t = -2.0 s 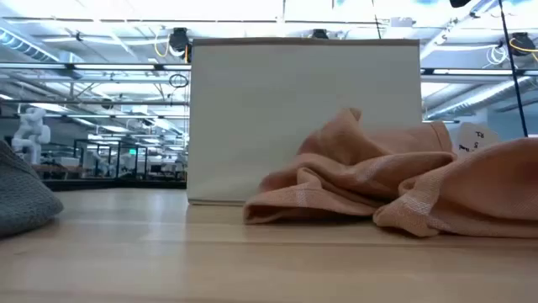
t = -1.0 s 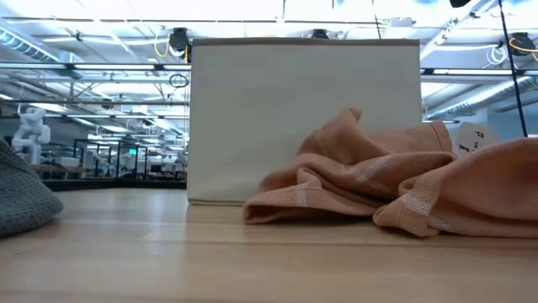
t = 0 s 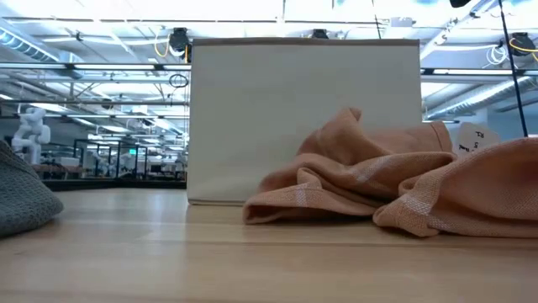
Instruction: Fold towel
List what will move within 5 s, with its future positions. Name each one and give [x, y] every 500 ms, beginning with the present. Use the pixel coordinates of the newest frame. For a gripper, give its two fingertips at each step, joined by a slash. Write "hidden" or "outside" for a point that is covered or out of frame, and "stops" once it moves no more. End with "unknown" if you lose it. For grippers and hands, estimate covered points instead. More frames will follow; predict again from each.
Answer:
robot's left gripper: outside outside outside outside outside outside outside outside outside [149, 4]/outside outside

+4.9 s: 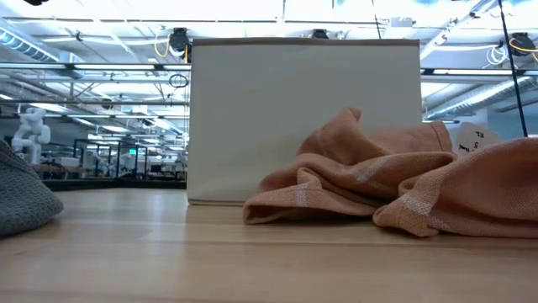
peach towel with white stripes: [414, 183] [414, 183] [414, 183] [414, 183] [414, 183] [414, 183] [414, 183] [414, 183] [414, 183] [420, 171] [428, 161]
robot's left gripper: outside outside outside [113, 42]/[99, 28] [167, 82]/[148, 69] [201, 164]/[184, 159] [219, 149]/[202, 144] [240, 130]/[226, 122] [243, 126]/[228, 119] [263, 100]/[251, 89] [312, 13]/[304, 3]
robot's right gripper: outside outside outside outside [440, 10]/[416, 31] [445, 95]/[428, 100] [518, 47]/[489, 61] outside/[535, 128] [515, 194]/[497, 191] [525, 159]/[525, 159] outside

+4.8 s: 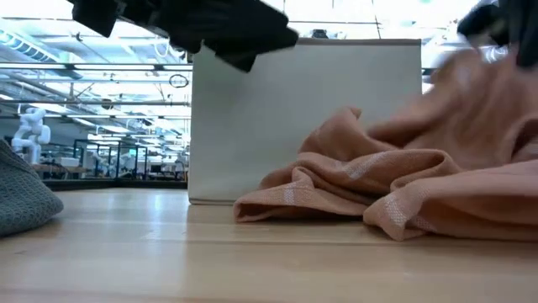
peach towel with white stripes: [425, 162] [431, 160] [437, 159] [431, 166] [425, 172] [430, 167] [434, 163] [434, 166] [432, 182] [417, 190] [403, 188]
robot's left gripper: [298, 37]/[287, 25] outside outside [443, 9]/outside outside outside [517, 12]/[518, 5] [482, 80]/[478, 78] [418, 182]/[403, 186] [381, 228]/[363, 233] [409, 83]/[399, 82]
robot's right gripper: [527, 63]/[527, 63] outside outside outside outside outside outside outside outside outside outside

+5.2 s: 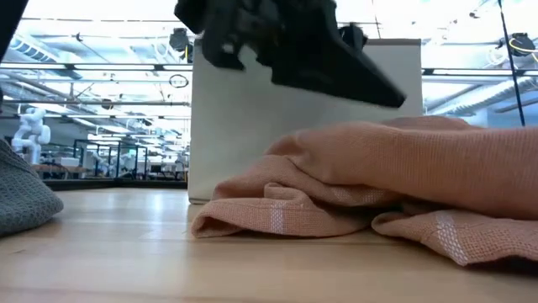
peach towel with white stripes: [399, 187] [396, 190] [393, 193] [373, 180] [352, 165] [345, 164] [345, 172] [343, 176] [341, 176] stops
robot's left gripper: [396, 108]/[389, 109] [373, 137]/[360, 139] [341, 210]/[326, 217] [288, 169]/[288, 170] [275, 92]/[275, 92] [272, 24]/[272, 24] [222, 120]/[215, 122] [304, 96]/[301, 102] [306, 101]/[301, 106] [302, 93]/[296, 99] [299, 92]/[293, 99]
robot's right gripper: outside outside outside outside outside outside outside outside outside [422, 58]/[409, 65] [388, 114]/[388, 119]

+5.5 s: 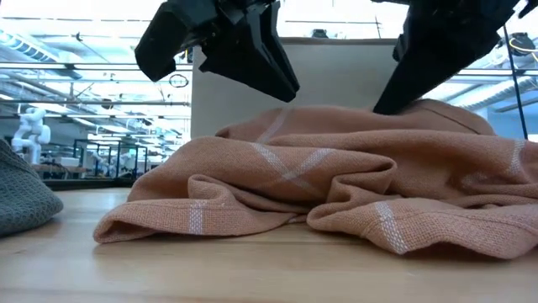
peach towel with white stripes: [340, 179] [352, 158] [354, 160] [352, 160] [347, 149] [350, 151] [347, 149] [336, 144] [340, 161] [341, 173] [338, 180]
robot's left gripper: [295, 88]/[291, 96] [330, 35]/[322, 35] outside outside outside outside [350, 7]/outside [316, 48]/[296, 36] [314, 72]/[296, 63] [273, 139]/[258, 136] [248, 146]/[231, 142]
robot's right gripper: [382, 115]/[382, 115] outside outside outside outside outside outside outside [455, 15]/[455, 15] outside outside/[532, 91]

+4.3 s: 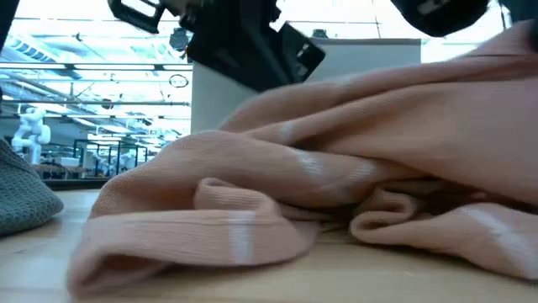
peach towel with white stripes: [343, 171] [339, 177] [335, 183] [341, 173] [342, 171] [341, 173] [338, 176] [337, 169] [329, 165] [314, 165] [300, 164]
robot's left gripper: [298, 112]/[283, 107] [253, 147]/[237, 144] [252, 150]/[237, 148] [265, 147]/[251, 146] [274, 142]/[261, 142] [280, 142]/[268, 144] [289, 138]/[279, 140] [298, 50]/[290, 50] [307, 29]/[283, 15] [309, 24]/outside [302, 40]/[277, 16]
robot's right gripper: outside outside outside/[484, 97] [384, 42]/[363, 58] [340, 109]/[337, 119] [334, 116]/[333, 125] [331, 150]/[331, 152] [356, 96]/[356, 97] outside outside outside

